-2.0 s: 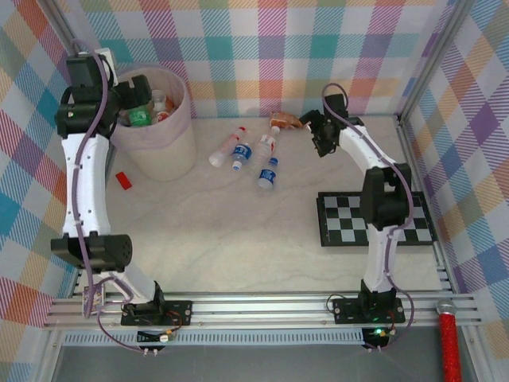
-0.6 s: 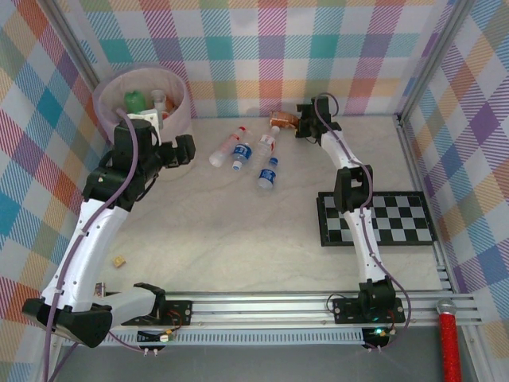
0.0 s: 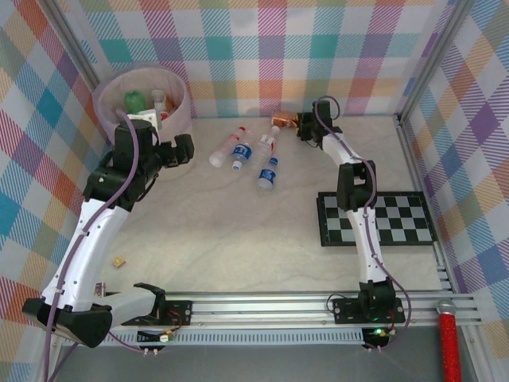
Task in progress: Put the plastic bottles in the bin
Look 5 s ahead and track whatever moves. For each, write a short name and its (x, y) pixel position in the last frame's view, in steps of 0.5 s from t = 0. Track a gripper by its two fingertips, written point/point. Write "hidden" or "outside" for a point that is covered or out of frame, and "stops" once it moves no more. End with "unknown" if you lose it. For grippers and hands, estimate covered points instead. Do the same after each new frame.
brown coffee bottle: (287, 119) (295, 124) (297, 122) (297, 119) (298, 117) (296, 115) (291, 112) stops
robot's left gripper: (152, 146)/(185, 140) (154, 144)/(186, 139) (154, 143)/(187, 138) (155, 143)/(188, 138) (154, 142)/(186, 136) (155, 145)/(186, 138) (153, 145)/(184, 137) (161, 142)/(192, 136) (204, 135)/(234, 136) (211, 136)/(240, 137) (233, 131)/(259, 132)
robot's right gripper: (299, 119)/(299, 127) (316, 142)/(316, 154) (313, 111)/(314, 132) (309, 110)/(309, 130) (310, 107)/(307, 125) (306, 107)/(304, 124) (287, 116)/(287, 126) (295, 131)/(296, 141) (303, 94)/(310, 101) (289, 113)/(298, 121) (283, 110)/(292, 121)

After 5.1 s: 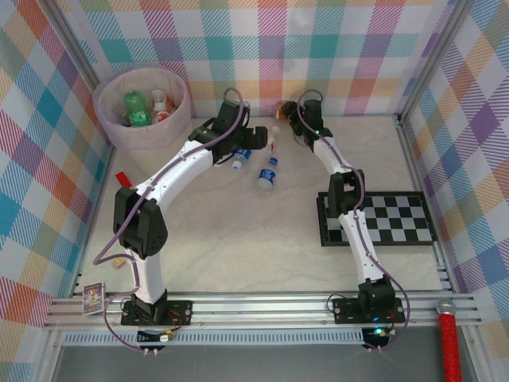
clear bottle with red cap: (226, 148) (226, 148) (226, 148) (226, 148) (226, 148) hidden (218, 145) (207, 136) (209, 129) (210, 131) hidden
blue-label bottle with white cap: (243, 151) (243, 151) (243, 151) (243, 151) (243, 151) (243, 151) (236, 154) (225, 156) stops
robot's left gripper: (235, 135)/(261, 135) (227, 147)/(253, 145) (219, 145)/(245, 142) (210, 146)/(237, 142) (238, 130)/(263, 127) (243, 136)/(266, 132) (258, 120)/(271, 110) (264, 131)/(275, 119) (257, 123)/(269, 111) (254, 123)/(267, 112) (248, 121)/(263, 112)
robot's right gripper: (283, 108)/(290, 121) (290, 109)/(293, 119) (297, 116)/(298, 125) (335, 135)/(336, 145) (296, 114)/(300, 126) (295, 107)/(299, 122) (295, 115)/(297, 125) (295, 126)/(298, 135) (300, 92)/(303, 103) (305, 112)/(308, 121) (298, 120)/(299, 121)

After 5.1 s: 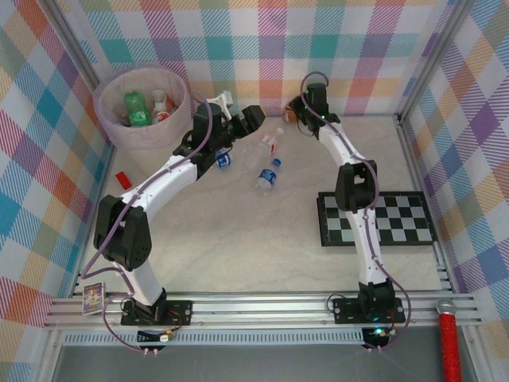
brown coffee bottle: (300, 115) (304, 112) (313, 121) (313, 121) (316, 122) (319, 121) (317, 119) stops
robot's left gripper: (247, 121)/(263, 112) (246, 129)/(262, 121) (241, 130)/(258, 121) (238, 135)/(257, 127) (235, 138)/(254, 130) (234, 135)/(253, 126) (233, 135)/(252, 126) stops
robot's right gripper: (295, 103)/(295, 104) (303, 113)/(303, 114) (333, 152)/(334, 153) (304, 107)/(319, 125) (302, 124)/(318, 140) (325, 146)/(344, 161) (313, 115)/(330, 130) (309, 118)/(325, 134) (312, 117)/(326, 135) (342, 110)/(349, 120) (340, 117)/(342, 121)

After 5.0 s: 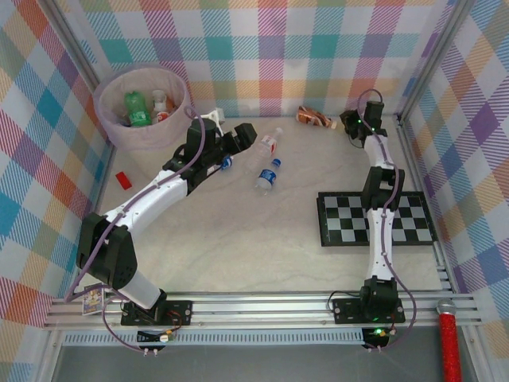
brown coffee bottle: (314, 118) (310, 118) (302, 120) (294, 120) (295, 120) (299, 121) (299, 112) (274, 125) (251, 143) (251, 140) (205, 116)
robot's left gripper: (234, 139)/(253, 130) (234, 140)/(253, 131) (229, 138)/(248, 129) (222, 139)/(243, 131) (218, 139)/(240, 131) (215, 139)/(237, 132) (218, 142)/(242, 133) (240, 141)/(257, 129) (256, 141)/(267, 129) (259, 140)/(266, 131) (241, 120)/(250, 112)
robot's right gripper: (340, 117)/(342, 121) (336, 120)/(336, 122) (316, 135)/(317, 136) (300, 119)/(317, 123) (287, 135)/(302, 139) (296, 136)/(304, 138) (302, 137)/(309, 139) (270, 163)/(276, 162) (257, 168)/(262, 166) (256, 167)/(261, 167) (272, 158)/(293, 159)

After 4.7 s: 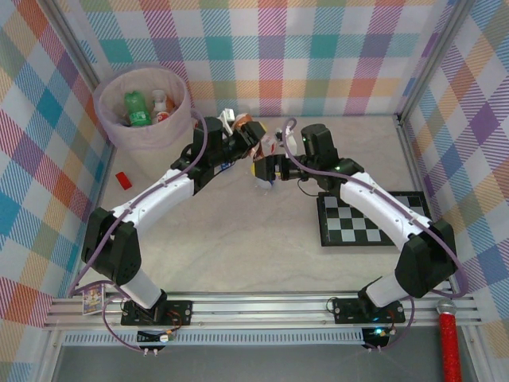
brown coffee bottle: (251, 140) (175, 100) (139, 86) (152, 100) (156, 105) stops
blue-label bottle with blue cap: (268, 177) (268, 177) (268, 177) (269, 176) (271, 174) (263, 165) (243, 154) (239, 149) (222, 134) (153, 91) (125, 93)
robot's left gripper: (258, 139)/(266, 130) (181, 87)/(190, 78) (128, 76)/(141, 64) (131, 95)/(155, 78) (105, 76)/(135, 58) (186, 132)/(206, 118) (230, 142)/(246, 132) (237, 139)/(245, 132) (228, 126)/(235, 119) (132, 75)/(139, 64) (109, 82)/(121, 73)
robot's right gripper: (253, 168)/(266, 167) (278, 161)/(300, 163) (274, 167)/(297, 178) (262, 169)/(282, 180) (265, 177)/(278, 183) (257, 166)/(269, 166) (241, 160)/(247, 156) (237, 156)/(244, 152) (242, 149)/(254, 144) (266, 153)/(279, 150) (268, 157)/(283, 155)

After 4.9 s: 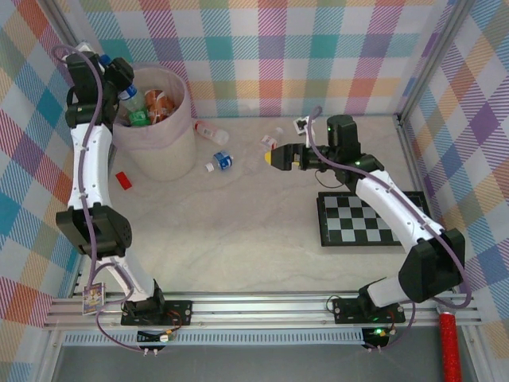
blue-label bottle with blue cap: (125, 89) (127, 111) (125, 118) hidden (122, 118) stops
clear red-label bottle with white cap: (265, 149) (265, 149) (265, 149) (264, 149) (263, 149) (265, 148) (277, 142) (273, 152) (264, 159) (262, 156) (253, 142)
robot's left gripper: (109, 77)/(121, 66) (110, 102)/(128, 92) (103, 102)/(132, 90) (112, 97)/(140, 81) (176, 134)/(202, 122) (176, 137)/(203, 126) (196, 148)/(220, 139) (229, 149)/(244, 136) (257, 162)/(274, 151) (263, 159)/(273, 152) (255, 146)/(264, 138)
robot's right gripper: (267, 157)/(280, 155) (271, 151)/(291, 158) (279, 149)/(298, 168) (252, 154)/(274, 164) (257, 154)/(277, 165) (254, 153)/(271, 163) (269, 158)/(281, 163) (273, 170)/(282, 168) (259, 175)/(267, 170) (258, 175)/(268, 170) (267, 171)/(286, 162)

